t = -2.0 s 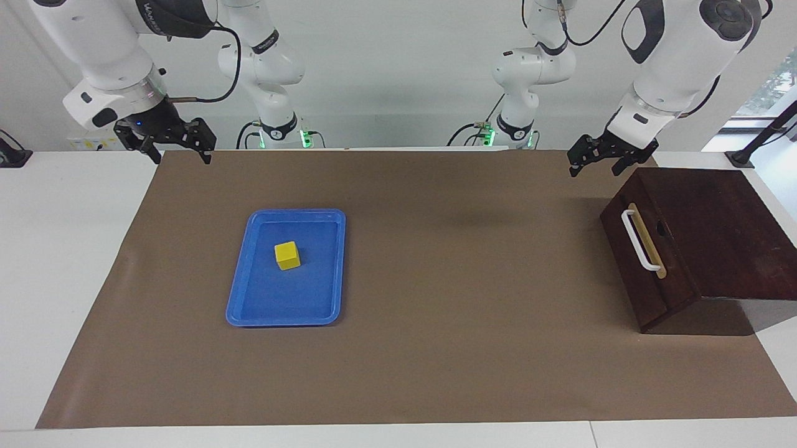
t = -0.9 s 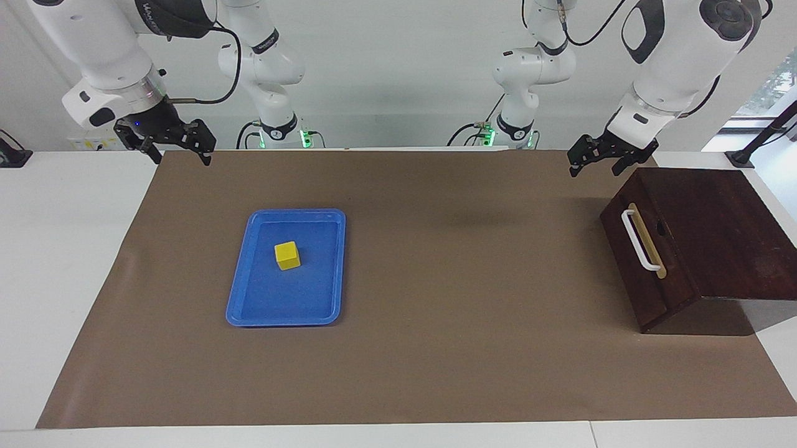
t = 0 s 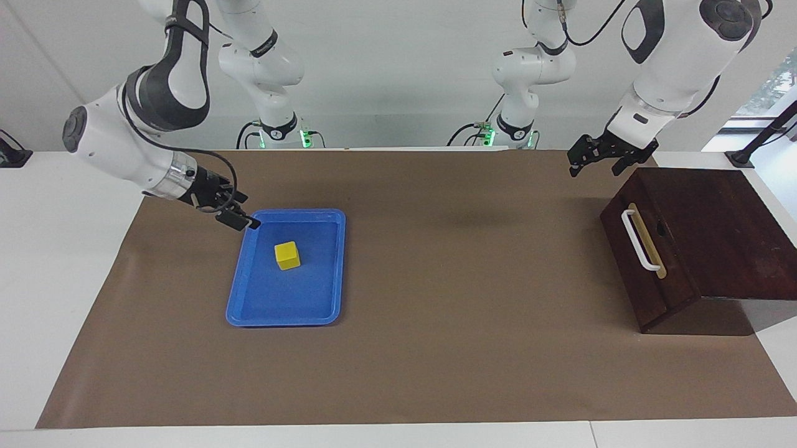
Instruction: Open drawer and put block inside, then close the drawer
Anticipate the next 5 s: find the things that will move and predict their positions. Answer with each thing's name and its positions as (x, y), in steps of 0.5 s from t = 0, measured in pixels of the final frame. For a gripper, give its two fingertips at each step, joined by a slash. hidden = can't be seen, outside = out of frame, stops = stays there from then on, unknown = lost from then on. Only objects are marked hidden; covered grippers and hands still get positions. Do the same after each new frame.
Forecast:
yellow block: (288, 255) (288, 255) (288, 255) (288, 255) (288, 255) (288, 255) (287, 256) (280, 252) (276, 233) (275, 228) (274, 227)
robot's left gripper: (575, 173)/(614, 172) (575, 173)/(614, 172) (575, 173)/(614, 172) (575, 173)/(614, 172) (575, 173)/(614, 172) (575, 173)/(614, 172) (575, 173)/(614, 172) (574, 173)/(614, 172) (577, 173)/(616, 170) (596, 210)/(638, 202) (600, 250)/(641, 243)
robot's right gripper: (247, 202)/(259, 227) (261, 222)/(264, 250) (268, 234)/(272, 262) (272, 241)/(275, 269) (278, 243)/(282, 270) (278, 243)/(283, 269) (282, 249)/(285, 265) (274, 243)/(276, 261) (270, 220)/(271, 237) stops

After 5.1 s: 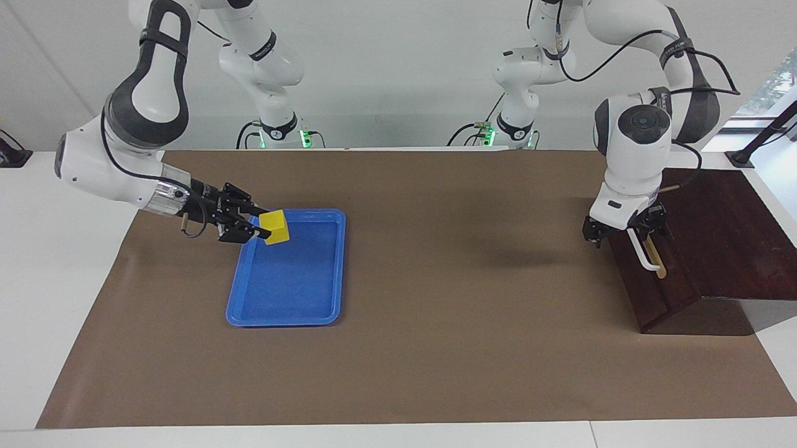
yellow block: (274, 227) (273, 227) (273, 227) (273, 226) (273, 217) (273, 187) (274, 172) (275, 168) (283, 170) (337, 175) (404, 197)
wooden drawer with white handle: (648, 244) (648, 244) (648, 244) (647, 244) (645, 245) (638, 245) (629, 244) stops
robot's left gripper: (600, 252)/(641, 244) (606, 252)/(646, 244) (607, 251)/(647, 244) (602, 254)/(641, 247) (583, 256)/(623, 251) (562, 256)/(602, 253) (550, 255)/(589, 253) (532, 237)/(573, 236) (493, 217)/(525, 202) (467, 208)/(477, 178) (462, 204)/(458, 172)
robot's right gripper: (268, 217)/(270, 235) (268, 217)/(269, 235) (268, 216)/(269, 235) (268, 216)/(269, 234) (268, 204)/(268, 222) (266, 173)/(268, 190) (269, 162)/(269, 180) (270, 157)/(270, 174) (275, 158)/(274, 176) (342, 161)/(341, 180) (394, 182)/(394, 201)

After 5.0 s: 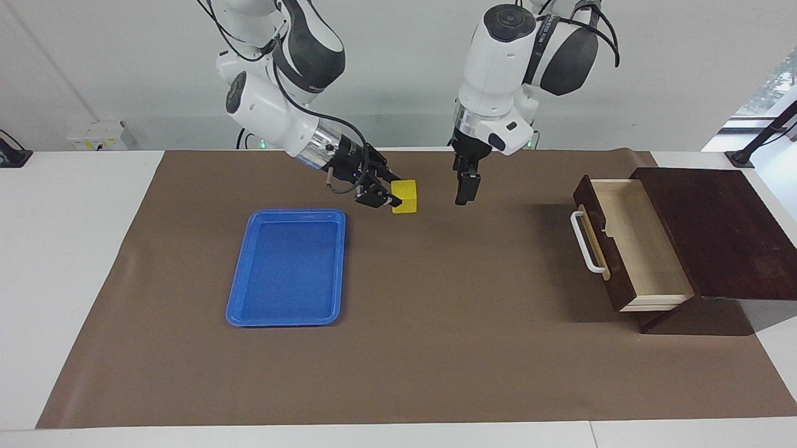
yellow block: (403, 197) (423, 203) (426, 204) (426, 204) (426, 204) (426, 205) (429, 207) (478, 215) (583, 227) (640, 236) (627, 240)
robot's left gripper: (462, 204)/(459, 172) (446, 200)/(443, 169) (447, 215)/(445, 184) (437, 216)/(436, 185) (435, 216)/(434, 193) (435, 215)/(434, 197) (438, 219)/(436, 200) (510, 233)/(504, 214) (625, 241)/(618, 221) (656, 247)/(648, 227) (634, 251)/(627, 232)
robot's right gripper: (393, 182)/(393, 201) (420, 192)/(421, 210) (421, 192)/(422, 210) (421, 192)/(422, 210) (421, 192)/(422, 210) (421, 192)/(422, 210) (417, 184)/(417, 216) (324, 203)/(313, 237) (250, 175)/(253, 202) (190, 153)/(216, 166) (138, 141)/(184, 142)

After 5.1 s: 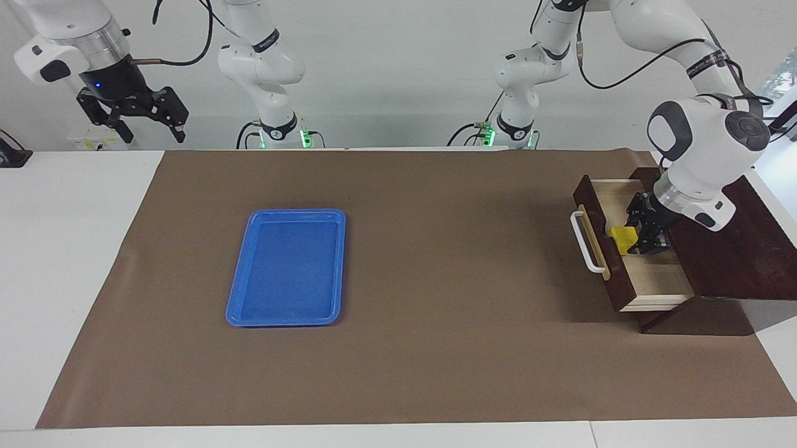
wooden drawer with white handle: (629, 244) (629, 244) (629, 244) (629, 244) (630, 244) (636, 244) (643, 244) stops
robot's left gripper: (633, 251)/(626, 233) (632, 253)/(624, 230) (629, 250)/(620, 218) (582, 243)/(577, 211) (595, 245)/(587, 214) (619, 248)/(611, 219) (642, 247)/(634, 218) (655, 244)/(647, 215) (639, 246)/(638, 218) (602, 212)/(626, 190) (593, 179)/(634, 173)
robot's right gripper: (134, 140)/(181, 140) (136, 147)/(185, 144) (144, 156)/(191, 153) (147, 162)/(193, 159) (147, 162)/(193, 158) (146, 161)/(192, 158) (146, 161)/(192, 158) (146, 161)/(192, 158) (143, 161)/(190, 158) stops

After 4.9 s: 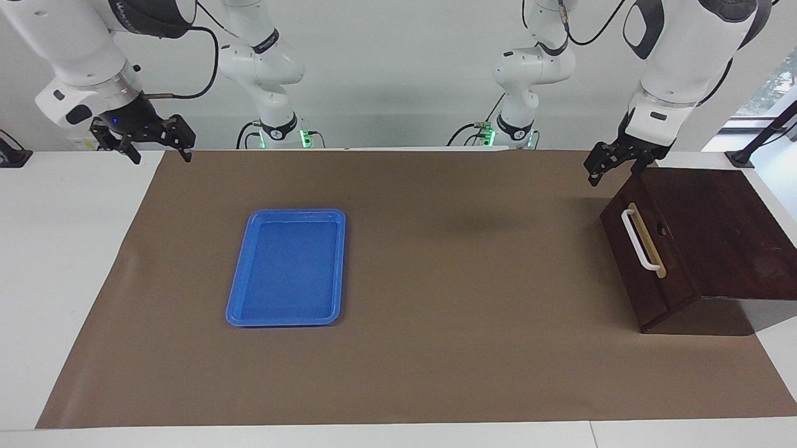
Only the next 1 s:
robot's left gripper: (595, 182)/(634, 173) (584, 175)/(627, 171) (571, 171)/(612, 169)

